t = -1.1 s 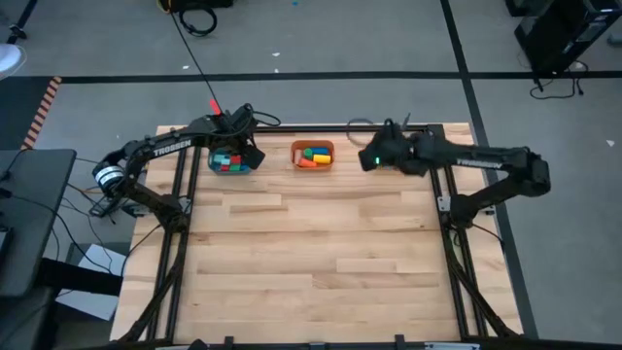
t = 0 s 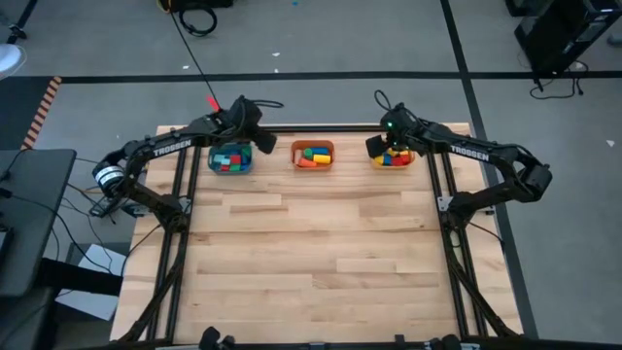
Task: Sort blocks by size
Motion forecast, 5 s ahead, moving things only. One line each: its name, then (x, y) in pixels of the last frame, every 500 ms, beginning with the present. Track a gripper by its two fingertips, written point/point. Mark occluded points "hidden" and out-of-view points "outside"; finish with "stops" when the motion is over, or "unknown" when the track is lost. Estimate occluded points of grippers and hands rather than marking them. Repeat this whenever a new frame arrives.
robot's left gripper: (258, 129)/(267, 135) (268, 138)/(277, 144) (270, 170)/(275, 180) (254, 195)/(254, 206) (244, 203)/(242, 215) (244, 208)/(240, 220) (244, 195)/(244, 208) stops
robot's right gripper: (375, 143)/(389, 138) (373, 152)/(386, 144) (362, 162)/(374, 154) (351, 173)/(363, 165) (349, 177)/(360, 171) (347, 186)/(357, 179) (348, 193)/(356, 182) (359, 224)/(363, 207) (385, 229)/(380, 213) (388, 205)/(387, 190) (385, 211)/(384, 194)

